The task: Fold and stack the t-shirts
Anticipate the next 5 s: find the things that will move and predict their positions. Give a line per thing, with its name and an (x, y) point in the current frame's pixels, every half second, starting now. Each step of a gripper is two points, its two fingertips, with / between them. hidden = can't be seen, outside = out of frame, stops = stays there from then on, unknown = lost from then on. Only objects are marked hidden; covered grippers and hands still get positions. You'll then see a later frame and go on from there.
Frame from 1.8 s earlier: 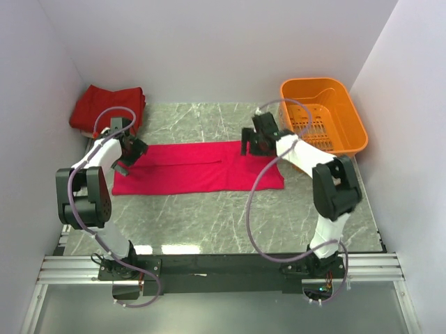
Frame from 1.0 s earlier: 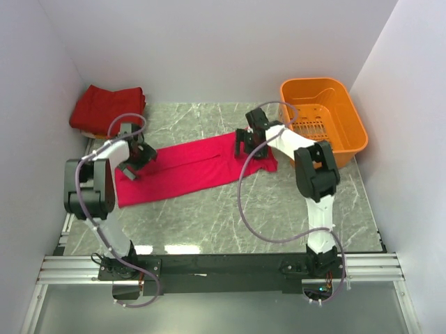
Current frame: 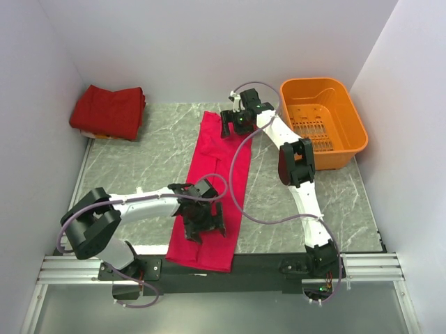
bright pink-red t-shirt: (213, 193) (213, 193) (214, 191) (219, 184) (223, 180) (223, 180) (223, 180) (223, 180) (223, 177) (224, 164) (224, 156)
robot's left gripper: (202, 242)/(225, 236) (177, 203)/(197, 191) (159, 215)/(178, 200) (167, 215)/(186, 203) (180, 235)/(199, 226) (186, 243)/(193, 240) (192, 242)/(192, 242) (192, 243)/(192, 243) (193, 239)/(193, 239) (200, 200)/(200, 200) (199, 165)/(199, 165)
robot's right gripper: (221, 138)/(237, 135) (223, 133)/(243, 131) (218, 181)/(239, 178) (223, 162)/(243, 162) (227, 153)/(246, 153) (233, 183)/(254, 182) (241, 233)/(259, 232) (246, 247)/(256, 248) (247, 241)/(247, 241) (241, 202)/(241, 202) (245, 170)/(245, 170)

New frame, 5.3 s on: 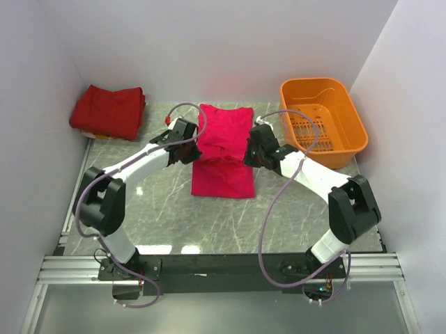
bright pink-red t-shirt: (224, 152) (224, 151) (224, 150) (224, 150) (224, 150) (224, 150) (225, 153) (226, 171) (227, 177) (228, 167) (227, 158)
robot's left gripper: (199, 157)/(199, 157) (200, 152)/(200, 152) (199, 151)/(200, 151) (186, 153)/(205, 143) (186, 191)/(203, 183) (194, 192)/(198, 189) (198, 189)/(198, 189) (192, 213)/(192, 213) (191, 222)/(191, 222) (196, 173)/(196, 173) (196, 140)/(196, 140)
robot's right gripper: (245, 161)/(245, 161) (247, 154)/(247, 154) (246, 153)/(247, 153) (237, 154)/(256, 156) (244, 186)/(260, 189) (247, 190)/(254, 191) (248, 193)/(248, 193) (249, 218)/(249, 218) (253, 228)/(253, 228) (260, 183)/(260, 183) (259, 155)/(259, 155)

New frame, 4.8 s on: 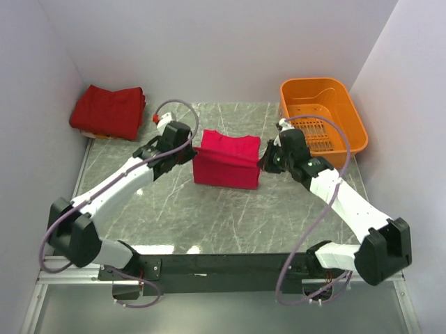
bright pink-red t-shirt: (227, 160) (227, 155) (226, 153) (226, 154) (226, 154) (226, 154) (222, 153) (178, 137) (146, 108) (129, 93) (120, 87)
robot's left gripper: (193, 152)/(193, 152) (198, 130)/(198, 130) (203, 126)/(203, 125) (192, 133)/(211, 126) (192, 148)/(210, 142) (199, 154)/(208, 152) (200, 150)/(200, 150) (156, 129)/(156, 129) (134, 96)/(134, 96) (129, 84)/(129, 84) (115, 78)/(115, 78)
robot's right gripper: (259, 164)/(259, 164) (259, 146)/(259, 146) (256, 137)/(261, 138) (250, 131)/(265, 134) (254, 150)/(269, 152) (262, 155)/(279, 156) (276, 159)/(296, 161) (280, 159)/(300, 162) stops

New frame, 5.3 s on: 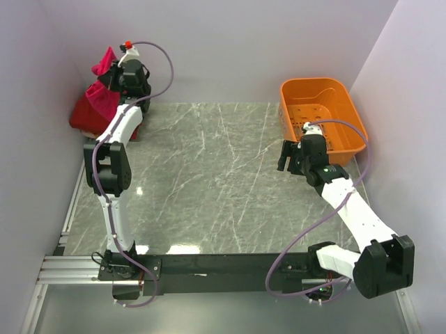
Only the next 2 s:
bright pink-red t-shirt: (107, 88) (109, 108) (106, 109) stops
robot's left gripper: (101, 78)/(101, 78) (88, 98)/(89, 98) (77, 100)/(97, 97) (115, 77)/(140, 68) (175, 159)/(197, 154)

